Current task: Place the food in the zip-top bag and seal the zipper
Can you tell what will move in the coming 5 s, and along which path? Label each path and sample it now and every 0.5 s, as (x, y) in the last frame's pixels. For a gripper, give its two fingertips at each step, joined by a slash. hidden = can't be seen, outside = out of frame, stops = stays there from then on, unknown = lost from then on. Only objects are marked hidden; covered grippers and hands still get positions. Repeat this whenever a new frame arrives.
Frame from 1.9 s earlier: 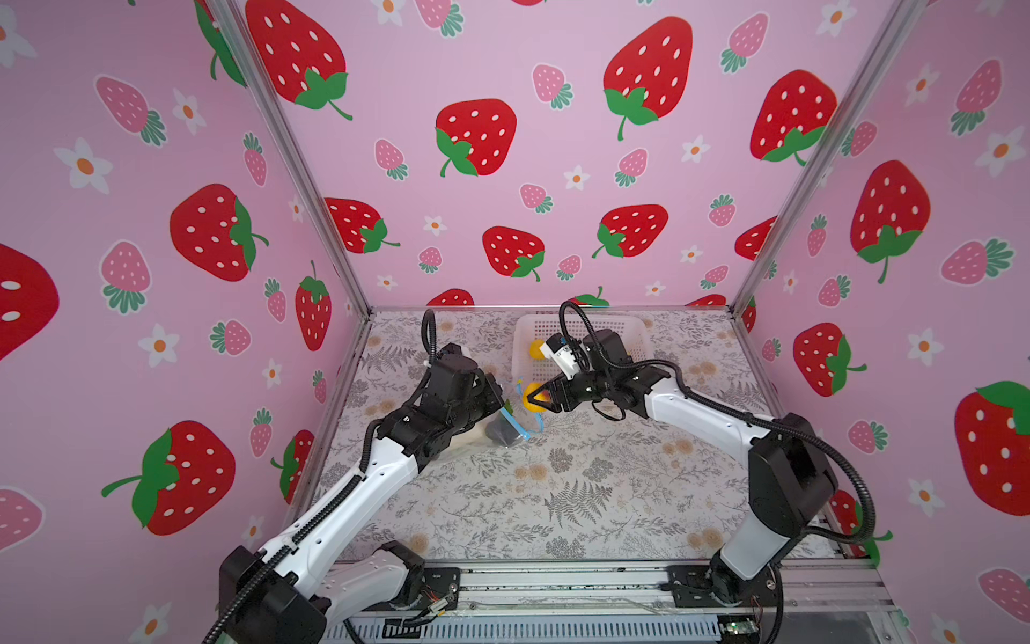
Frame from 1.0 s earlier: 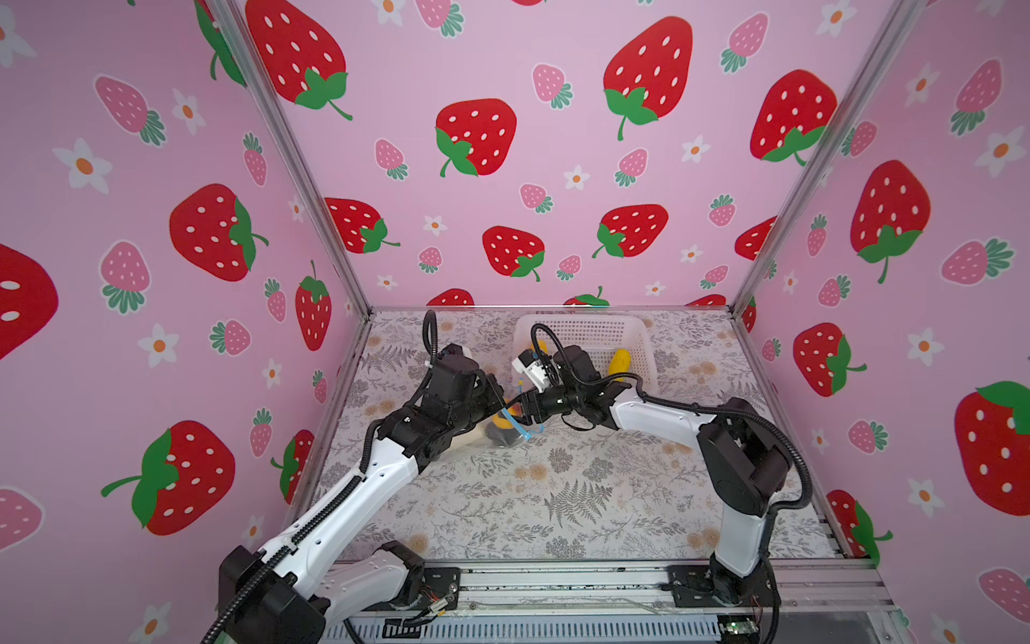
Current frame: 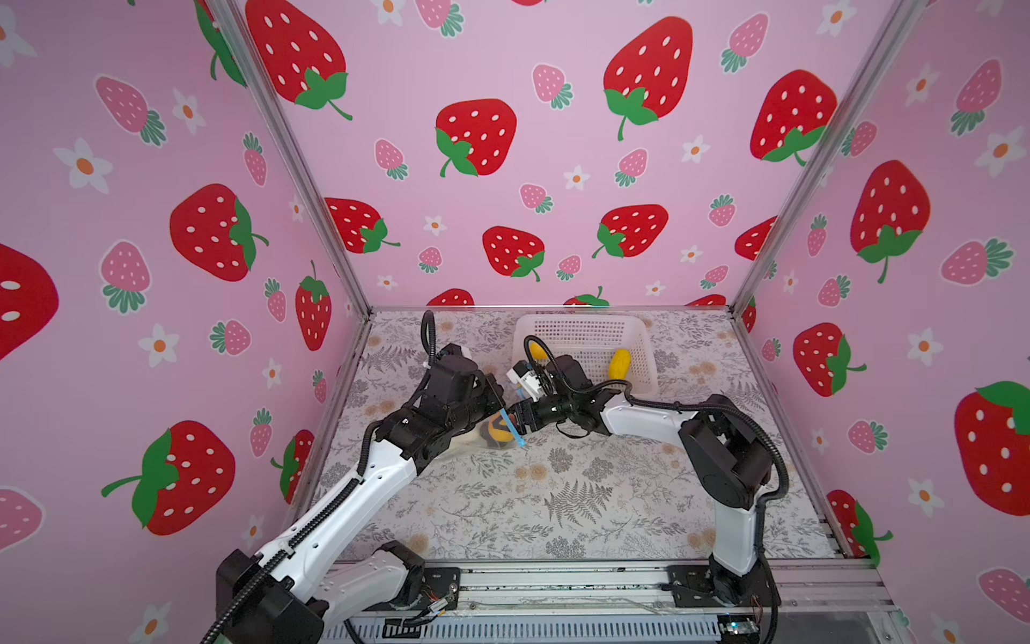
yellow-orange peach: (502, 430) (502, 434) (502, 435) (502, 435) (501, 435) (500, 432) (500, 425) (480, 404) (465, 427) stops
small orange food piece: hidden hidden hidden hidden hidden hidden (430, 462) (452, 467) (473, 465) stops
dark food piece: (492, 431) (492, 431) (492, 431) (492, 431) (492, 431) (489, 431) (483, 428) (475, 446) (486, 448) (491, 449) (492, 453)
white vegetable with green leaves: (472, 428) (472, 428) (472, 428) (472, 428) (471, 428) (470, 429) (470, 431) (486, 428) (496, 417) stops
robot's left gripper: (502, 389)/(502, 389) (502, 389)/(502, 389) (501, 388)/(501, 388) (500, 388)/(501, 388) (500, 388)/(501, 388) (500, 389)/(501, 389) (491, 386)/(491, 386) (477, 382)/(478, 382) (465, 381)/(465, 380) stops
robot's right gripper: (493, 426)/(505, 420) (492, 426)/(505, 421) (500, 417)/(514, 409) (532, 429)/(547, 425) (529, 430)/(537, 429) (529, 426)/(530, 426) (527, 403)/(527, 403) (519, 376)/(520, 376) (516, 365)/(516, 365) (518, 364)/(519, 364) (522, 358)/(523, 358)

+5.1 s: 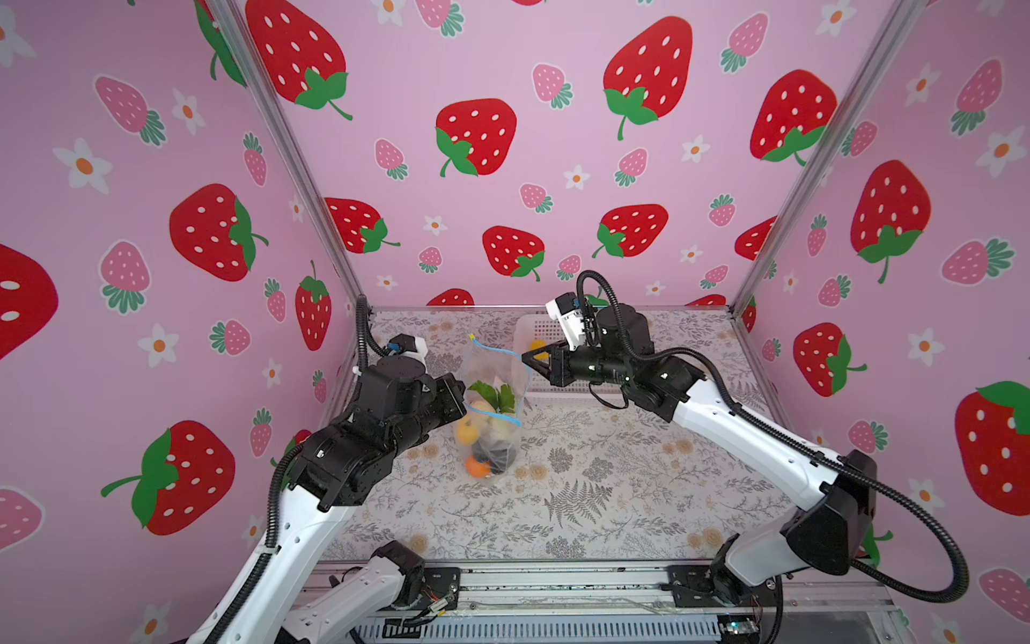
small round yellow fruit: (538, 349) (538, 349) (538, 349) (538, 349) (538, 349) hidden hidden hidden (547, 338) (553, 336) (562, 330)
robot's right gripper: (521, 359)/(525, 358) (537, 348)/(546, 344) (565, 338)/(578, 332) (548, 357)/(563, 350) (535, 353)/(552, 346) (527, 347)/(544, 340) (530, 347)/(543, 343) (532, 347)/(544, 343) (536, 341)/(548, 337) (543, 336)/(556, 332) (553, 326)/(567, 321)

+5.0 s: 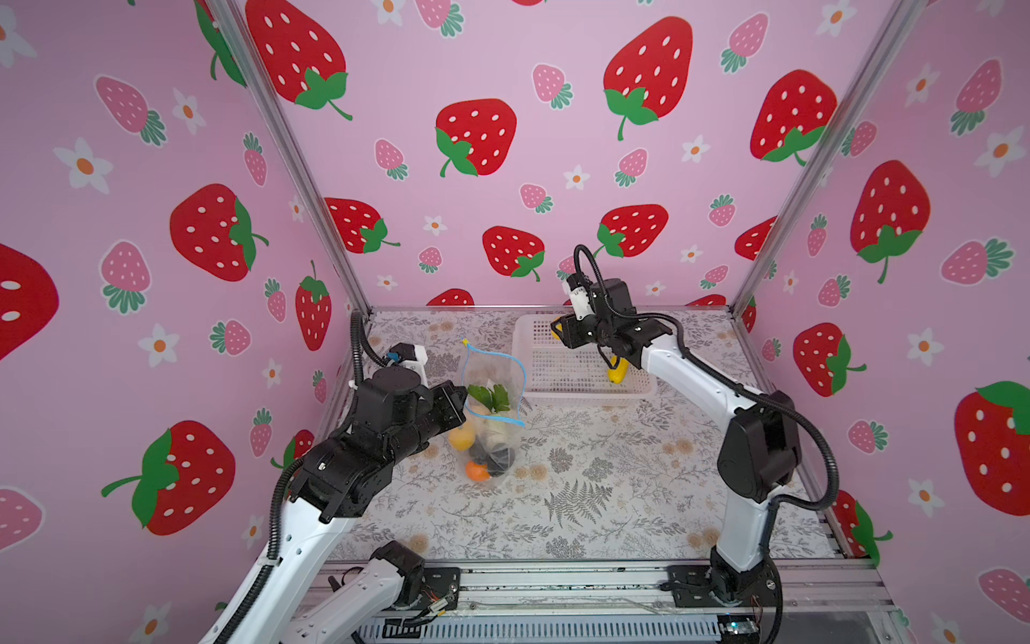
small round yellow fruit: (562, 330) (555, 317) (531, 333) (513, 355) (502, 370) (501, 373) (504, 371) (509, 368) (513, 365) (506, 376) (486, 403)
robot's right gripper: (553, 326)/(567, 321) (546, 317)/(560, 310) (523, 335)/(534, 325) (498, 357)/(508, 345) (488, 375)/(499, 362) (492, 380)/(503, 367) (499, 372)/(511, 359) (505, 369)/(519, 354) stops

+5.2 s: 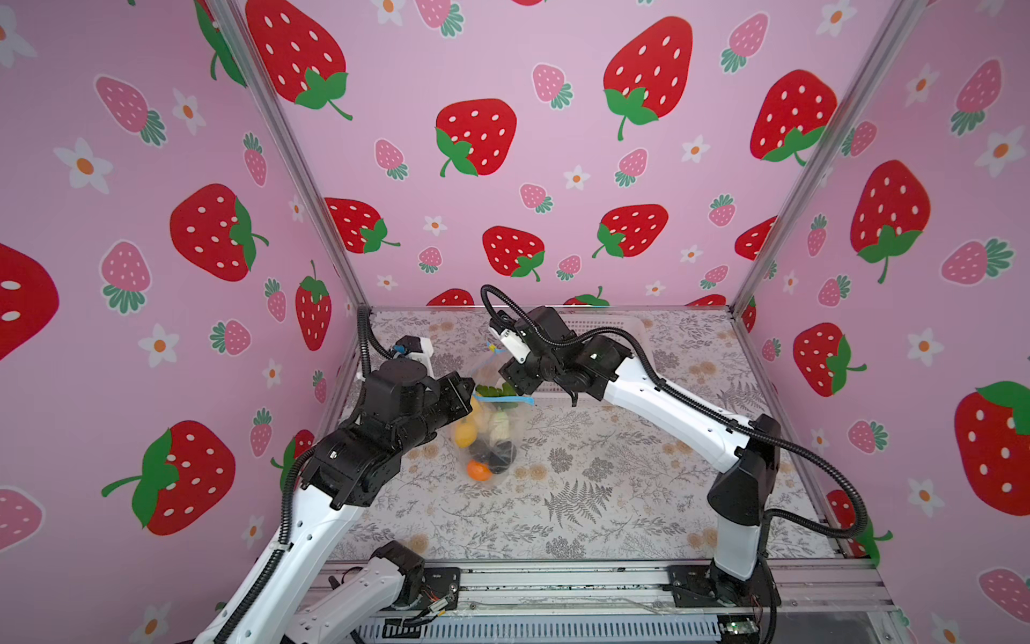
robot's right gripper: (503, 371)/(525, 349) (503, 367)/(524, 346) (567, 332)/(593, 317) (595, 341)/(620, 333) (613, 354)/(637, 350) (615, 360)/(638, 357) (613, 364)/(636, 362) (615, 365)/(632, 363) (616, 364)/(629, 363) (615, 348)/(629, 347) (611, 352)/(623, 352)

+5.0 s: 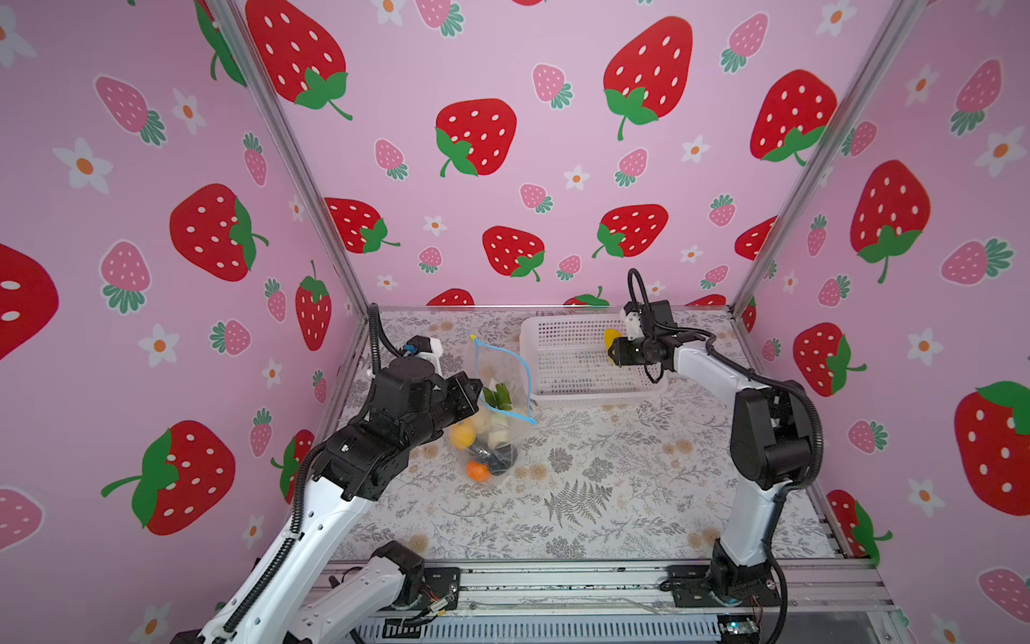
long yellow fruit: (615, 346) (605, 336) (577, 333) (543, 336) (514, 341) (502, 354) (493, 365) (497, 368) (502, 363) (505, 364) (496, 394)
robot's right gripper: (610, 352)/(622, 352) (600, 341)/(611, 341) (569, 332)/(580, 330) (543, 338)/(554, 332) (512, 360)/(523, 352) (501, 367)/(512, 358) (495, 378)/(506, 369) (497, 383)/(509, 374) (505, 374)/(519, 364) (509, 373)/(526, 361) (509, 373)/(531, 356)

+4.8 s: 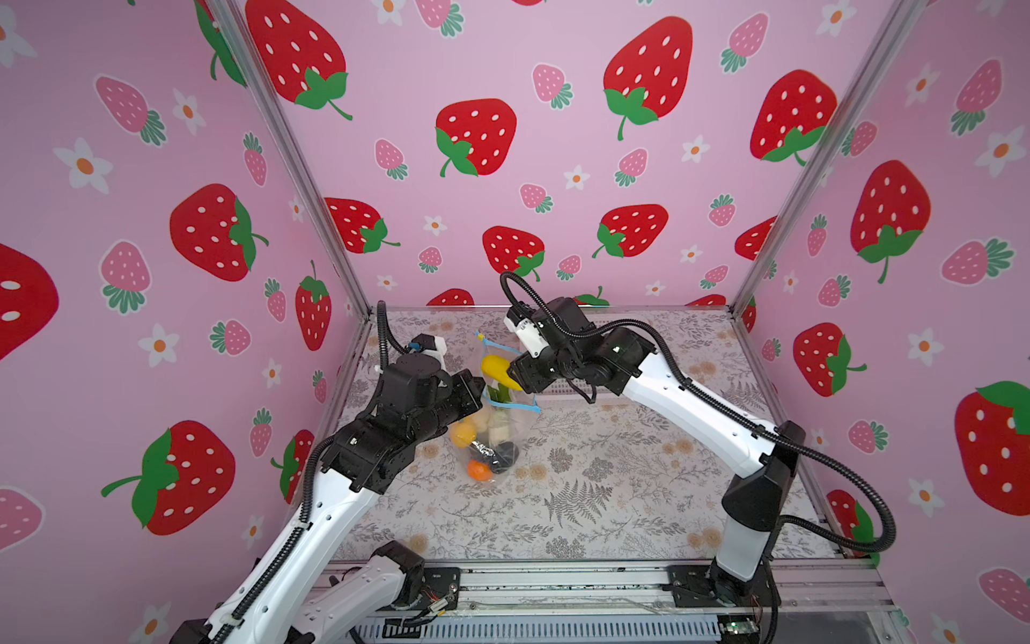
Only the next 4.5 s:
long yellow fruit: (502, 372) (486, 427) stops
robot's right gripper: (509, 373)/(529, 358) (509, 372)/(531, 356) (522, 369)/(544, 352) (544, 389)/(564, 374) (573, 394)/(590, 386) (575, 414)/(591, 408) (573, 417)/(588, 412) (575, 418)/(591, 414) (574, 407)/(590, 403) (577, 400)/(592, 396)

